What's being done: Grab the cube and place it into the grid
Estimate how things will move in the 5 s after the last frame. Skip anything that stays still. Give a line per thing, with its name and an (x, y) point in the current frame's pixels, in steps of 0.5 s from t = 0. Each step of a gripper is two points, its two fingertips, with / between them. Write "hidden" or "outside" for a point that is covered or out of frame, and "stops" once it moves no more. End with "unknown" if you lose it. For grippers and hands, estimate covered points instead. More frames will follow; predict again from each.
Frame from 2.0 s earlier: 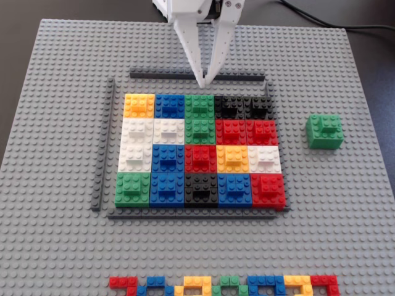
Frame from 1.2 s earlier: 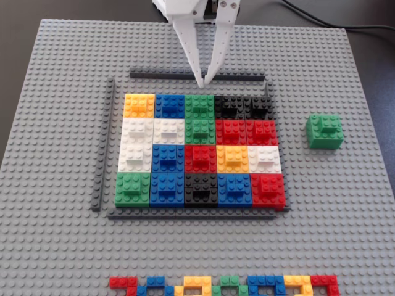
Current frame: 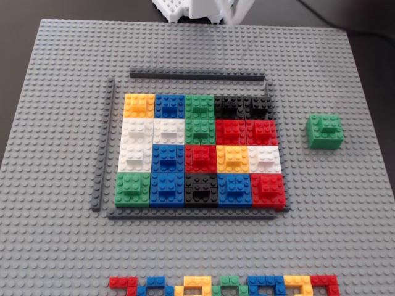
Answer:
white gripper: (230, 26)/(235, 25) outside (341, 61)/(347, 59) (331, 85)/(352, 85) (319, 115)/(359, 119) (323, 121)/(362, 123) (319, 120)/(358, 123) (317, 120)/(357, 124) (319, 125)/(358, 127) (316, 124)/(351, 126) (313, 120)/(341, 121)

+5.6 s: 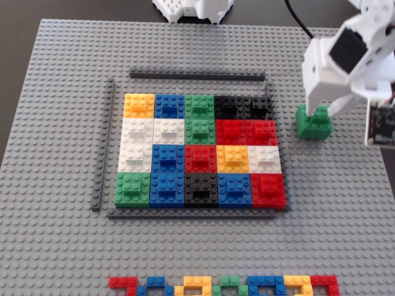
green brick cube: (314, 122) (297, 75) (252, 51) (251, 61) (251, 70) (251, 77) (251, 80) (251, 83) (253, 84) stops
white gripper: (310, 115)/(330, 115) (291, 65)/(314, 63) (244, 42)/(265, 41) (244, 52)/(264, 50) (243, 61)/(264, 60) (243, 69)/(263, 67) (243, 72)/(263, 71) (243, 76)/(263, 75) (246, 78)/(265, 76) (245, 82)/(265, 80) (244, 84)/(265, 82)

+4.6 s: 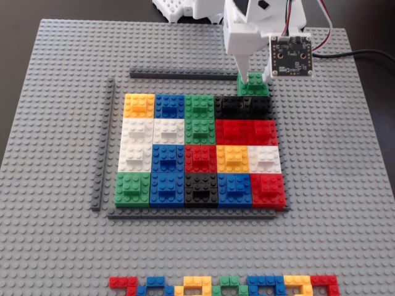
white gripper: (244, 83)/(265, 81) (244, 84)/(265, 82) (246, 84)/(268, 83) (245, 82)/(276, 82) (245, 66)/(282, 66) (242, 39)/(276, 38) (220, 42)/(241, 40) (198, 44)/(206, 42) (195, 68)/(200, 65) (195, 84)/(200, 81) (199, 87)/(204, 84)

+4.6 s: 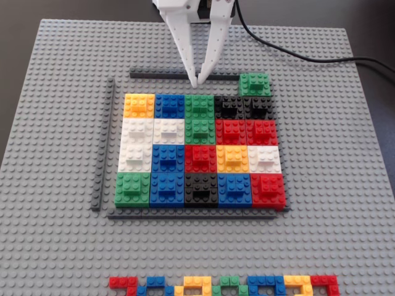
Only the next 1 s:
white gripper: (194, 86)/(200, 83) (200, 87)/(205, 84) (205, 87)/(209, 84)

